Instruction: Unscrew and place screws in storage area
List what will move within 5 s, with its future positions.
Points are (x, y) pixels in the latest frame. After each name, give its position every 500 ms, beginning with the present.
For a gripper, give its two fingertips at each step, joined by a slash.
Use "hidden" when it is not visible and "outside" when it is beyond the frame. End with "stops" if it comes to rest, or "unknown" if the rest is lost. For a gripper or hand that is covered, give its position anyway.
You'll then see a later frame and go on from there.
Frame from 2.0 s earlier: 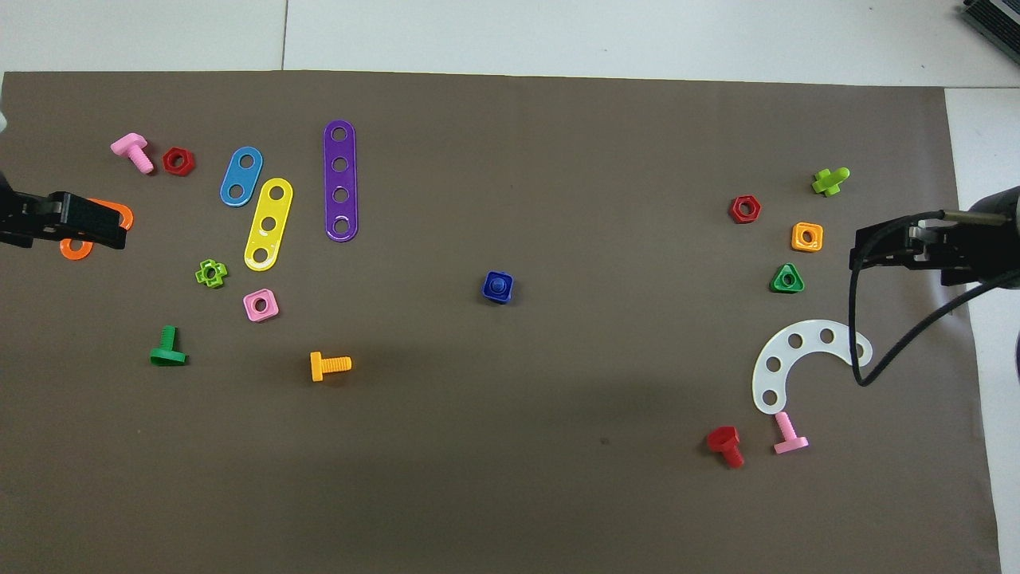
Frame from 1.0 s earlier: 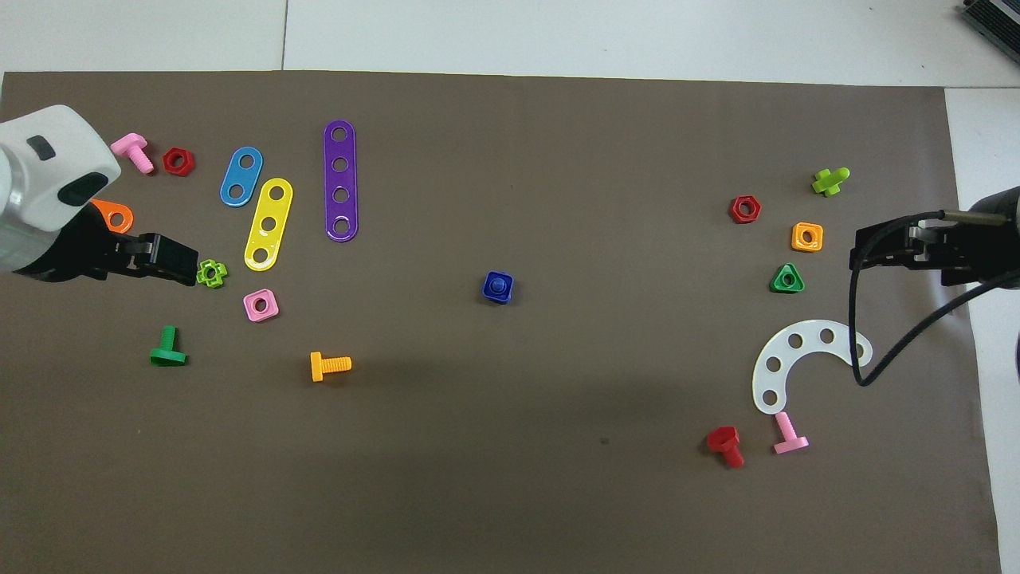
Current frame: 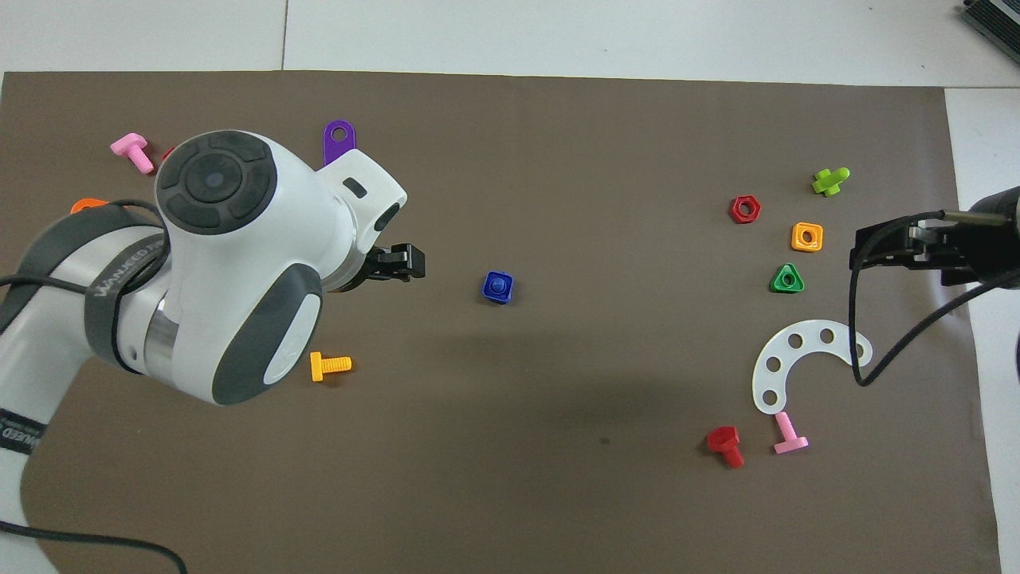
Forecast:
robot's left gripper: (423, 270)/(354, 272) (495, 271)/(436, 273) (512, 267)/(456, 266) (517, 272)/(465, 269) (518, 281)/(470, 275) (517, 286)/(473, 278) (517, 289)/(476, 281) (513, 289)/(480, 284) (510, 288)/(483, 283) (508, 287)/(481, 282) (504, 282)/(476, 277)

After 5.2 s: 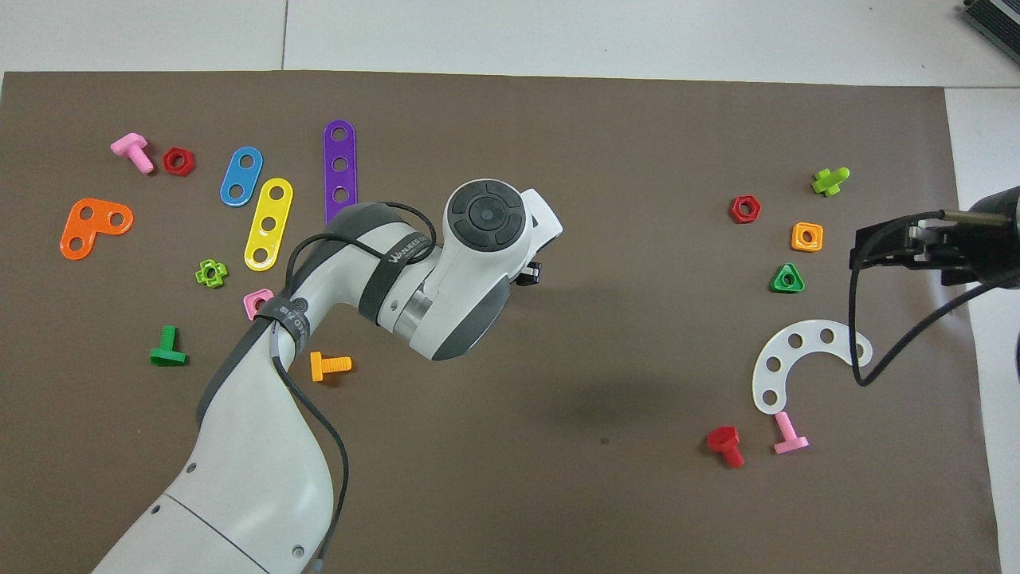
blue square nut: hidden (480, 252) (350, 238) (321, 262) (341, 266) stops
robot's left gripper: (503, 278)/(475, 274) (471, 246)/(442, 242) (361, 239)/(332, 231) (342, 269)/(312, 257) (326, 258)/(272, 240) (191, 261)/(132, 246) (120, 276)/(45, 272) (85, 282)/outside (96, 284)/(8, 289) (108, 285)/(18, 288) (106, 286)/(16, 290)
robot's right gripper: (941, 276)/(854, 262) (941, 276)/(854, 262) (941, 276)/(854, 262) (941, 276)/(854, 262) (941, 276)/(854, 262) (921, 258)/(837, 249) (671, 254)/(606, 244) (550, 273)/(491, 263) (521, 277)/(471, 271) (512, 279)/(486, 276) (512, 282)/(486, 279)

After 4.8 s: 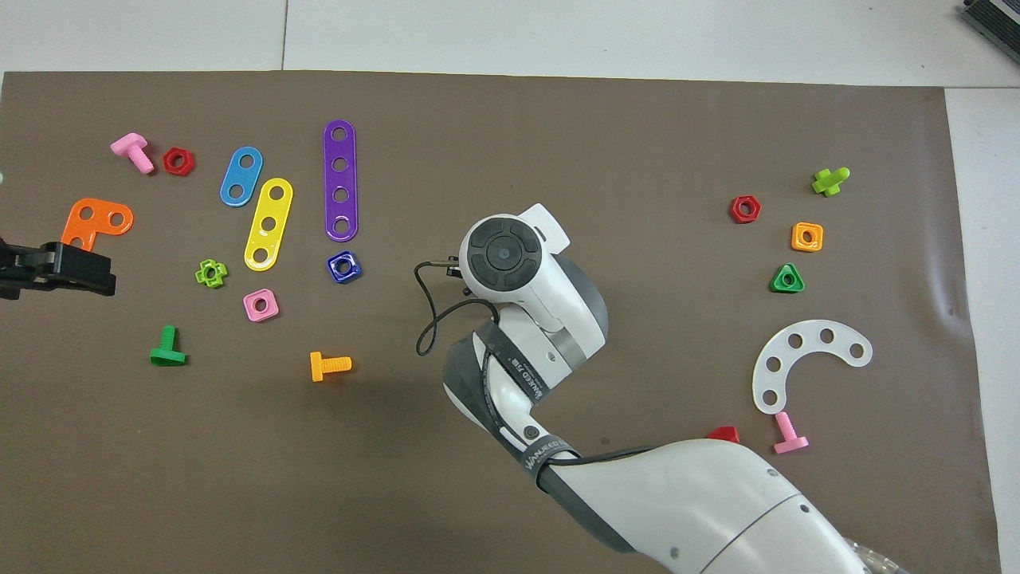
blue triangular-head screw: hidden hidden hidden hidden hidden hidden (666, 239) (741, 261) (744, 278) stops
robot's right gripper: (512, 279)/(486, 276) (509, 285)/(484, 282) (506, 287)/(481, 285) (505, 284)/(480, 282) (499, 285)/(488, 284) (539, 247)/(527, 245) (700, 241)/(687, 238) (756, 259)/(744, 257) (756, 277)/(745, 276) (783, 266)/(736, 260) (880, 248)/(810, 237)

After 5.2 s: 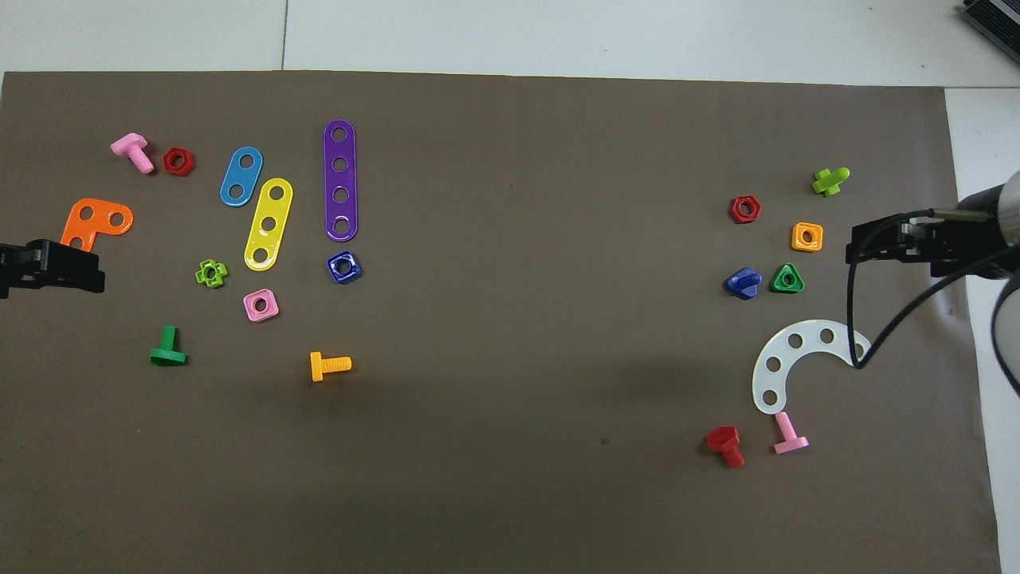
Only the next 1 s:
robot's right gripper: (932, 268)/(852, 257) (964, 276)/(878, 264) (963, 284)/(876, 274)

